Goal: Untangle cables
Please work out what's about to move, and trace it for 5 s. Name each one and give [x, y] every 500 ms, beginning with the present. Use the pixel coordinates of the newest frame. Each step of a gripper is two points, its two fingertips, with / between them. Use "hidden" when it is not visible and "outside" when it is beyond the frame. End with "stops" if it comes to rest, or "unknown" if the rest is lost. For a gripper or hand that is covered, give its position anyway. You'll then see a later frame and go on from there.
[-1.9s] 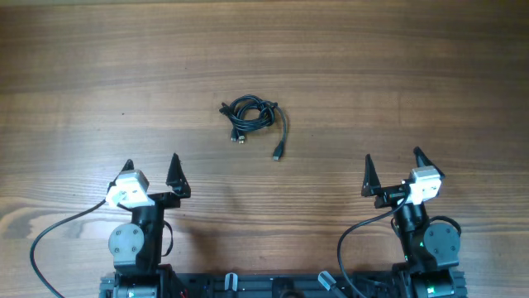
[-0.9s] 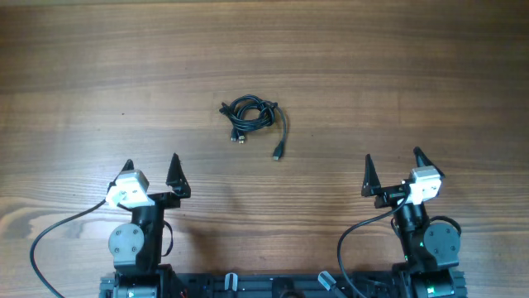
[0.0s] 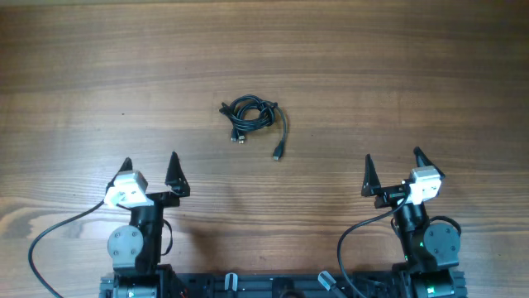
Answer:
robot's left gripper: [130, 159]/[172, 153] [87, 153]/[139, 149] [57, 151]/[104, 144] [54, 65]/[85, 55] [68, 48]/[86, 37] [85, 53]/[103, 35] [148, 114]/[168, 88] [165, 116]/[193, 93] [188, 82]/[219, 71] [234, 100]/[242, 96] [222, 115]/[257, 99]

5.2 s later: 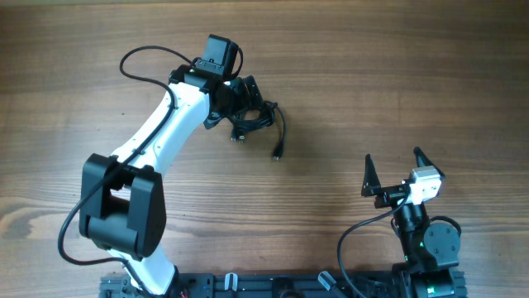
coiled black cable bundle: [253, 121] [253, 121] [253, 121] [253, 121] [253, 121] [253, 121] [253, 121] [253, 121] [253, 126] [250, 142] [244, 151]
robot's left gripper: [222, 115]/[257, 99] [222, 115]/[257, 99] [222, 115]/[257, 99] [222, 115]/[257, 99] [222, 115]/[257, 99] [222, 115]/[256, 99] [225, 105]/[259, 89] [232, 105]/[249, 97] [252, 126]/[252, 126] [242, 139]/[242, 139] [223, 145]/[234, 145]
robot's right gripper: [369, 156]/[414, 149] [369, 156]/[414, 149] [369, 156]/[414, 149] [369, 156]/[414, 149] [368, 158]/[405, 148] [375, 127]/[421, 123] [336, 115]/[342, 116] [324, 130]/[330, 132] [323, 130]/[330, 133] stops

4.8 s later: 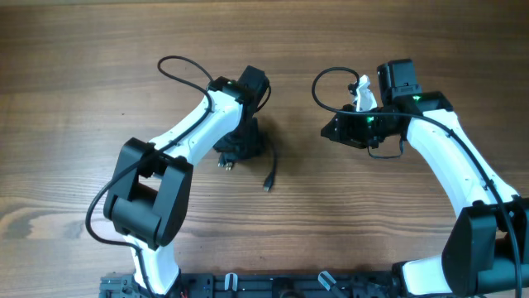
coiled black cable bundle: [245, 151] [243, 153] [245, 151] [258, 139] [264, 138] [259, 141] [252, 141] [246, 141] [244, 141] [239, 140] [238, 139]
robot's left gripper: [235, 148]/[236, 148] [212, 139]/[236, 134] [224, 154]/[225, 154] [244, 125]/[245, 125] [256, 131]/[258, 132] [241, 133]/[242, 133] [236, 131]/[241, 132] [226, 136]/[243, 139] [227, 138]/[244, 137] [228, 136]/[230, 135] [224, 134]/[226, 134]
robot's right gripper: [323, 133]/[330, 136] [321, 134]/[329, 137] [306, 133]/[319, 136] [309, 130]/[324, 134] [300, 129]/[310, 129] [274, 141]/[284, 140] [264, 149]/[274, 149] [267, 142]/[276, 142] [267, 144]/[275, 144] [258, 152]/[266, 152] [259, 148]/[267, 149]

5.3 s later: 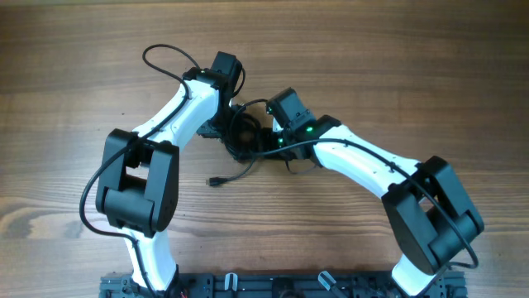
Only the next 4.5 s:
robot's right gripper: [257, 150]/[265, 150] [248, 152]/[254, 152] [256, 134]/[260, 134] [250, 143]/[254, 143] [254, 142]/[258, 142] [247, 148]/[251, 148] [250, 145]/[254, 145] [246, 146]/[249, 146] [244, 147]/[249, 146] [246, 141]/[250, 141]

